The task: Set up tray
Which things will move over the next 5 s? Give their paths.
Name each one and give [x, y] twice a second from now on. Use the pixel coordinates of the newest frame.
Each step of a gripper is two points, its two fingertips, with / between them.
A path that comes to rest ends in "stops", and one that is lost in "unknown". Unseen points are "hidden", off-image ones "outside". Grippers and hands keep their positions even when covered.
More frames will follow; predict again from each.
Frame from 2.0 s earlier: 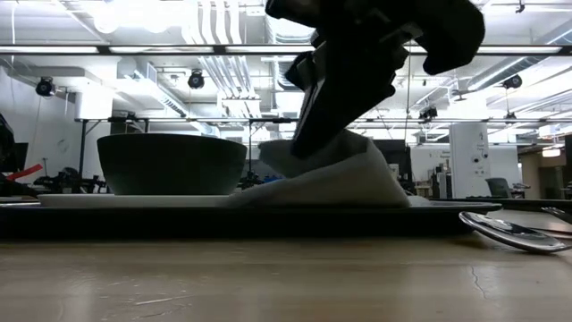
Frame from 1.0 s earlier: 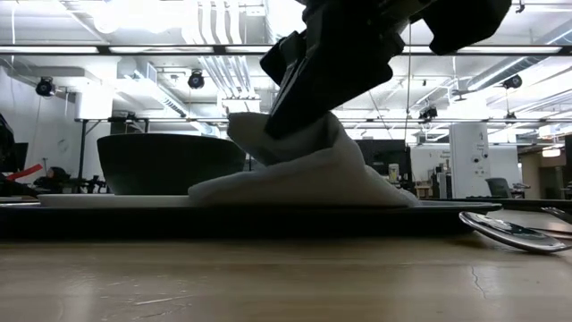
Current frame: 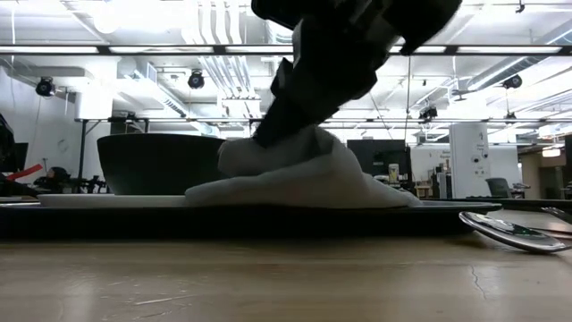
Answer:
grey cloth napkin: [302, 175] [301, 188] [300, 200] [300, 201] [303, 199] [318, 191] [350, 190] [380, 196] [379, 200] stops
robot's right gripper: [260, 141]/[257, 146] [284, 136]/[282, 149] [303, 152]/[301, 161] [328, 191]/[342, 196] [357, 204]/[371, 207] [374, 222]/[386, 222] [362, 218]/[368, 215] [358, 214]/[359, 208] [353, 211]/[352, 205] [352, 202]/[352, 197] [353, 160]/[360, 162]

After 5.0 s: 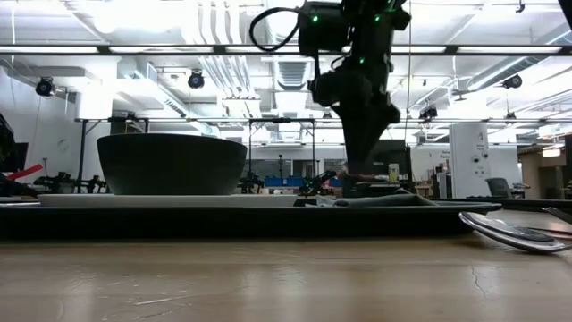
robot's right gripper: [353, 160]/[360, 162] [390, 156]/[400, 157] [429, 146]/[443, 149] [500, 136]/[516, 140] outside outside outside outside outside outside outside

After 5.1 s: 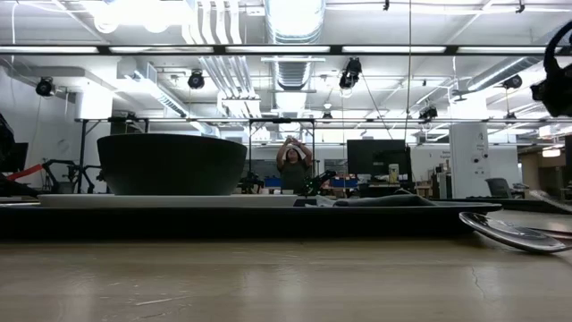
metal fork: [559, 204] [547, 177] [539, 176] [531, 175] [478, 177] [410, 175] [380, 182] [371, 184] [369, 184] [368, 202] [368, 202]
robot's right gripper: outside outside [540, 179]/[541, 178] [526, 180]/[527, 180] [457, 177]/[458, 177] [390, 170]/[390, 170] [374, 184]/[375, 185] [362, 180]/[363, 181] [362, 181]/[363, 181] [360, 180]/[366, 182] [352, 173]/[359, 175]

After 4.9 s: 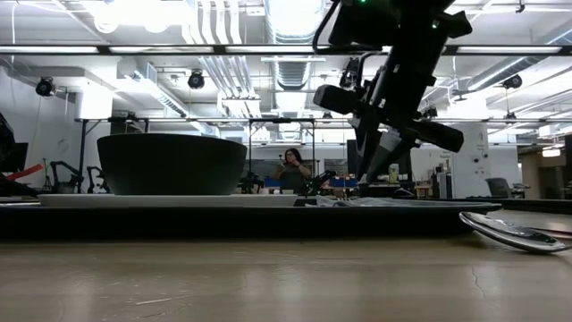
robot's right gripper: [359, 179]/[365, 181] [319, 133]/[325, 136] [324, 97]/[331, 102] [410, 108]/[419, 112] [472, 92]/[482, 97] outside outside outside outside outside outside

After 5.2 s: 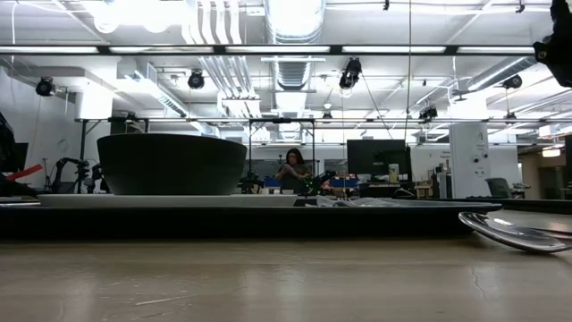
metal table knife: [559, 233] [559, 233] [559, 233] [560, 237] [560, 222] [560, 206] [552, 184] [537, 176] [517, 183] [481, 184] [431, 182]
robot's right gripper: outside outside outside outside outside outside outside outside [519, 188]/[521, 188] [474, 187]/[476, 187] [400, 181]/[402, 181]

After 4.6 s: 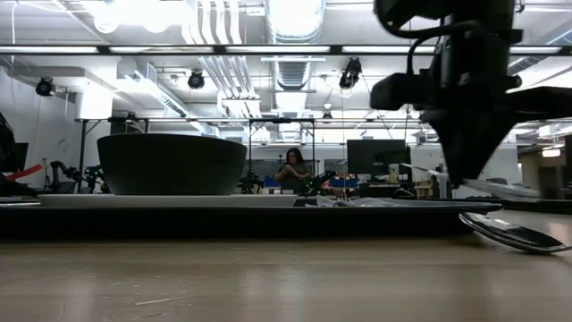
metal table knife: [474, 184] [420, 182] [394, 184] [386, 189] [386, 197] [388, 204] stops
robot's right gripper: [461, 186]/[462, 186] [392, 179]/[393, 180] [395, 184]/[396, 184] [388, 195]/[389, 195] [388, 202]/[390, 203] [384, 202]/[392, 203] [386, 201]/[393, 202] [351, 158]/[359, 161] [372, 136]/[381, 140] [392, 124]/[402, 130] [389, 77]/[398, 86]

